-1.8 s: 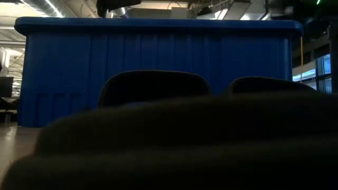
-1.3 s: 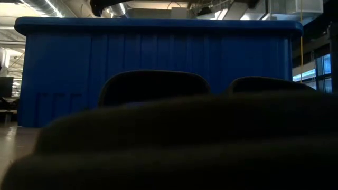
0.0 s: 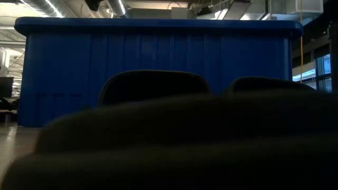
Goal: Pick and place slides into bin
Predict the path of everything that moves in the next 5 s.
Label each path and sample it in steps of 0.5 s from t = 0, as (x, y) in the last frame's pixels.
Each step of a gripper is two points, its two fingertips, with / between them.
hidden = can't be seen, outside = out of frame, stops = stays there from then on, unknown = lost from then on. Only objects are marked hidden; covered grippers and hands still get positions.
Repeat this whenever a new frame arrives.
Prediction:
right gripper: outside outside outside outside outside outside outside outside (203, 62)/(216, 62) (201, 69)/(215, 69) (198, 75)/(214, 75)

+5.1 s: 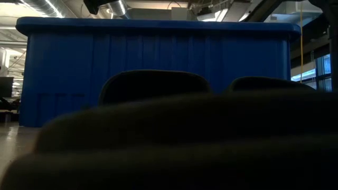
right gripper: (198, 77)/(214, 77) (196, 66)/(218, 66) (198, 45)/(222, 45) outside outside outside outside outside outside outside outside

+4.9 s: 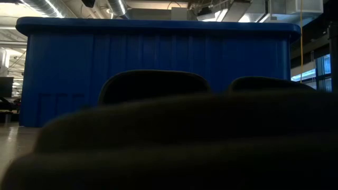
right gripper: outside outside outside outside outside (177, 66)/(190, 66) (182, 77)/(195, 77) (187, 82)/(201, 82) stops

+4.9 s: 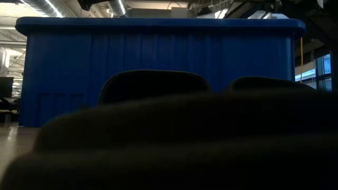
right gripper: (190, 82)/(203, 82) (188, 75)/(201, 75) (183, 68)/(199, 68) (182, 66)/(198, 66) (185, 71)/(201, 71) (185, 71)/(201, 71) (185, 71)/(201, 71) (178, 65)/(198, 65) (177, 58)/(199, 58) (177, 52)/(200, 52) (177, 46)/(201, 46)

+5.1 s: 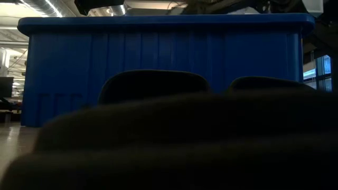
dark slide sandal: (180, 138) (180, 138) (180, 138) (180, 138) (180, 138) (176, 138) (172, 138) (168, 138) stops
dark slide sandal: (277, 108) (277, 108) (277, 108) (277, 108) (277, 108) (268, 84) (260, 59) (251, 34) (231, 26) (212, 17) (196, 17)
right gripper: (177, 45)/(201, 45) outside outside (232, 25)/(261, 6) (259, 90)/(283, 91) (250, 66)/(273, 67) (241, 42)/(263, 43) (232, 18)/(253, 18) (217, 13)/(236, 13) (202, 8)/(219, 8) (190, 11)/(205, 11)

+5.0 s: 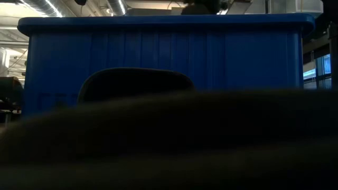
right gripper: (190, 11)/(205, 11) (189, 36)/(205, 36) (198, 44)/(213, 44) (211, 50)/(226, 50) (224, 58)/(239, 58) (224, 63)/(239, 63) (224, 63)/(239, 63) (223, 60)/(239, 60) (221, 54)/(236, 54) (218, 49)/(234, 49) (215, 46)/(231, 46)

